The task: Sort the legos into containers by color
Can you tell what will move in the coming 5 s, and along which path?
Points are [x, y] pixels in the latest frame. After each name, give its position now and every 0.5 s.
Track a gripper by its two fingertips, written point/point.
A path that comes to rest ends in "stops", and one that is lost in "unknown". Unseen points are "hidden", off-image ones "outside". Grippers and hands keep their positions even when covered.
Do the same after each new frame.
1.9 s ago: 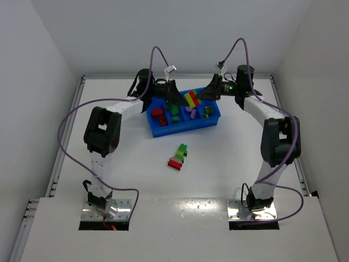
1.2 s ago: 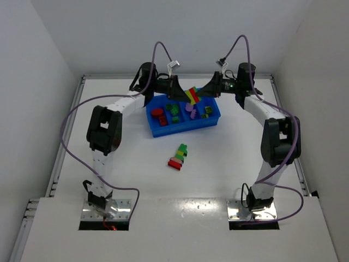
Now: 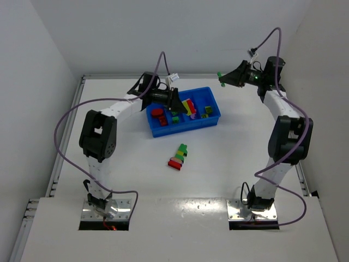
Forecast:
thin green lego brick: [221, 80] [213, 89] [188, 103] [179, 111] [171, 118] stops
long red lego brick: [191, 106] [190, 97] [161, 78] [158, 82] [162, 87] [172, 94] [177, 97] [183, 95] [195, 92] [170, 102] [160, 112]
long lime lego brick: [187, 108] [186, 99] [158, 81] [155, 84] [159, 89] [168, 96] [173, 99] [174, 100] [164, 96] [143, 90] [137, 90]
robot's left gripper: [186, 111]/[188, 112] [184, 101]/[187, 102] [154, 84]/[159, 84] [151, 87]/[156, 87] [157, 93]/[161, 94] [167, 99]/[170, 100] [173, 102]/[174, 103] [174, 103]/[175, 104] [162, 102]/[166, 103] [139, 93]/[144, 93] [133, 94]/[139, 93]
robot's right gripper: [219, 79]/[220, 80] [211, 90]/[214, 90] [185, 104]/[188, 103] [175, 107]/[180, 106] [174, 104]/[181, 103] [182, 93]/[183, 92] [176, 98]/[175, 97] [179, 98]/[179, 97] [201, 88]/[203, 88] [167, 105]/[170, 104] [160, 113]/[164, 112]

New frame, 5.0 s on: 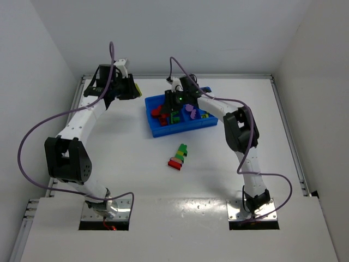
long red lego brick: [160, 111] [156, 122] stops
long lime lego brick: [137, 90] [142, 91] [171, 87] [194, 88] [197, 93] [201, 98] [202, 101] stops
robot's left gripper: [134, 94]/[139, 94] [138, 94]/[143, 94] [171, 86]/[175, 87] [198, 94]/[202, 95] [201, 100]/[209, 103] [192, 91]/[206, 99] [151, 92]/[168, 99] [134, 112]/[150, 119] [127, 123]/[141, 126] [125, 128]/[137, 130] [124, 129]/[137, 131]
robot's right gripper: [161, 113]/[164, 112] [154, 114]/[164, 111] [209, 82]/[226, 80] [234, 106]/[254, 105] [239, 108]/[259, 107] [228, 113]/[246, 107] [201, 134]/[209, 121] [197, 155]/[192, 138] [192, 163]/[183, 151] [185, 158]/[175, 148] [182, 158]/[174, 150]

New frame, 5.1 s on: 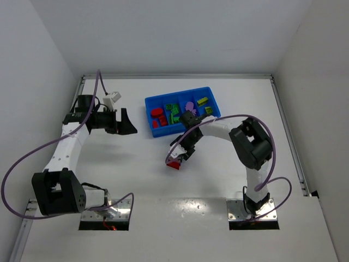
curved red lego brick: [173, 165] [179, 168] [176, 150] [172, 138] [170, 136] [168, 135] [164, 134] [158, 133] [156, 135] [156, 138] [157, 141]
purple lego brick with orange print: [176, 160] [182, 166] [180, 149] [177, 139] [175, 136] [173, 136] [169, 135] [163, 133] [162, 136] [162, 139] [163, 148]
rounded green lego brick: hidden hidden [184, 149] [181, 139] [179, 137] [178, 136] [174, 136] [167, 134] [166, 137] [166, 140] [168, 149]
small lime lego brick: hidden hidden hidden hidden hidden hidden hidden [187, 150] [187, 153] [188, 157] [188, 156]
robot's left gripper: [125, 129]/[137, 131] [128, 133]/[139, 137] [154, 145]/[158, 148] [161, 140]/[164, 142] [163, 137]/[168, 137] [169, 137]/[172, 137] [160, 135]/[161, 135] [157, 134]/[159, 135] [158, 136]/[160, 136] [158, 140]/[159, 141] [160, 144]/[160, 146]
robot's right gripper: [181, 158]/[174, 151] [188, 166]/[182, 159] [187, 150]/[189, 141] [184, 144]/[187, 135] [182, 138]/[185, 129] [180, 140]/[183, 131] [188, 137]/[190, 131] [188, 148]/[190, 143] [188, 159]/[189, 155] [179, 152]/[182, 143] [174, 145]/[172, 141]

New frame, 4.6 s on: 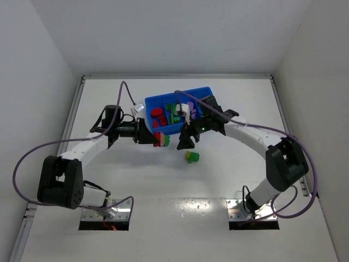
curved red lego brick: [156, 139] [157, 142] [158, 145] [159, 137] [159, 122] [159, 117] [158, 118] [155, 118] hidden hidden hidden
purple lego brick with orange print: [162, 140] [164, 150] [165, 161] [164, 166] stops
rounded green lego brick: [166, 141] [168, 151] [170, 161] [165, 165] stops
robot's left gripper: [158, 140]/[159, 141] [160, 145]/[160, 147] [161, 147]/[161, 149] [161, 145]/[161, 148] [159, 112]/[164, 113] [155, 115]/[161, 116] [157, 117]/[164, 123] [155, 148]/[151, 157] [168, 152]/[161, 160] [167, 161]/[158, 168] [168, 162]/[158, 169]
robot's right gripper: [177, 148]/[179, 140] [174, 145]/[172, 141] [173, 147]/[171, 144] [173, 148]/[172, 145] [178, 143]/[180, 137] [182, 140]/[186, 135] [185, 142]/[188, 136] [198, 142]/[201, 137] [201, 141]/[204, 136] stops

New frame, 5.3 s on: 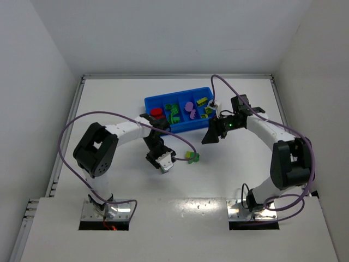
purple lego brick with orange print: [162, 168] hidden [177, 162] [186, 151] [185, 135] [185, 132] [185, 133] [186, 134] [186, 135] [189, 141] [192, 127]
rounded green lego brick: [163, 166] [165, 165] [178, 158] [186, 146] [185, 130] [184, 126] [185, 127] [185, 128] [185, 128] [179, 110] [173, 105]
robot's left gripper: [168, 163]/[159, 169] [167, 164]/[162, 168] [177, 155]/[174, 161] [186, 143]/[184, 147] [182, 126]/[182, 130] [183, 124]/[183, 128] [184, 125]/[183, 128] [184, 126]/[184, 129] [184, 126]/[183, 129] [178, 106]/[180, 109] [169, 102]/[174, 104]
robot's right gripper: [202, 142]/[206, 138] [202, 143]/[206, 138] [204, 134]/[208, 130] [194, 127]/[195, 124] [190, 135]/[190, 131] [187, 137]/[187, 131] [186, 136]/[187, 130] [186, 135]/[186, 132] [187, 136]/[187, 133] [190, 145]/[191, 142] [193, 133]/[195, 130]

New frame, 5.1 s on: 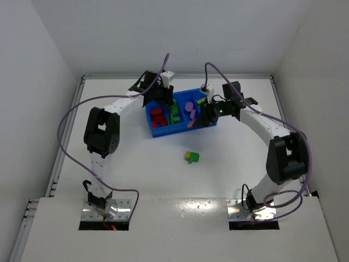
purple lego brick with orange print: [193, 122] [190, 104] [187, 102] [195, 112] stops
rounded green lego brick: [172, 105] [170, 111] [170, 112] [170, 112] [170, 112] [170, 112] [170, 112] [170, 112] [170, 112] hidden hidden
chunky green lego brick: [194, 158] [194, 158] [194, 158] [194, 158] [194, 158] [194, 158] [194, 158] [194, 157] [196, 150] [197, 139] [198, 136]
robot's left gripper: [169, 101]/[174, 104] [163, 88]/[178, 93] [142, 65]/[157, 72] [159, 115]/[165, 128] [180, 145]/[178, 159] [185, 149]/[182, 161] [189, 150]/[186, 161] [191, 153]/[189, 159] [191, 140]/[191, 147] [191, 137]/[192, 143] [192, 133]/[193, 139]
robot's right gripper: [193, 125]/[196, 122] [190, 105]/[194, 102] [183, 104]/[189, 100] [192, 102]/[203, 95] [227, 118]/[239, 116] [230, 119]/[240, 119] [229, 120]/[240, 119] [228, 121]/[238, 121] [214, 131]/[219, 134] [203, 133]/[205, 136] [201, 136]/[202, 138]

